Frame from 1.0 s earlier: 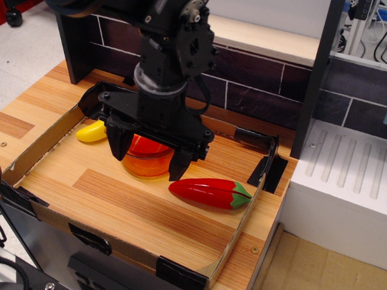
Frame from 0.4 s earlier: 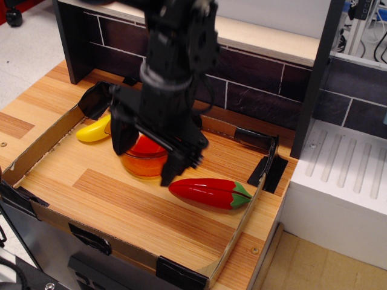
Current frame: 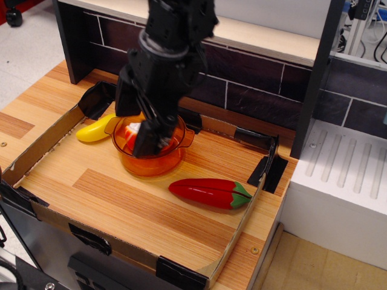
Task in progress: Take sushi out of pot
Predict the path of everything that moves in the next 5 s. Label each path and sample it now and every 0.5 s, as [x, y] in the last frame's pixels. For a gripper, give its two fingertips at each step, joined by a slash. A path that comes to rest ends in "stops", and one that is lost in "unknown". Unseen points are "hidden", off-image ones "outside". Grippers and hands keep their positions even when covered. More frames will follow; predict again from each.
salmon sushi toy: [149, 138] [149, 138] [149, 138] [149, 138] [150, 136] [146, 134] [140, 85] [92, 122] [53, 153] [58, 165] [73, 171]
black robot gripper: [122, 117]/[140, 156] [125, 105]/[130, 137] [134, 103]/[132, 130] [144, 122]/[142, 150] [154, 133]/[151, 159] [149, 135]/[147, 158] [140, 91]/[145, 112] [92, 126]/[93, 147] [53, 157]/[59, 178] [59, 167]/[71, 184] [72, 172]/[88, 188]

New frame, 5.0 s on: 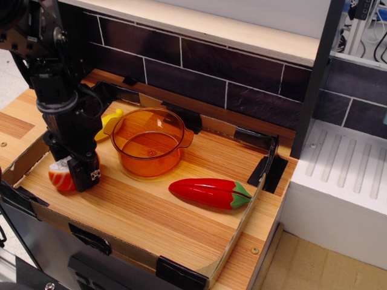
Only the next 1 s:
black robot gripper: [72, 172]/[88, 188] [63, 155]/[85, 180] [57, 123]/[77, 147]

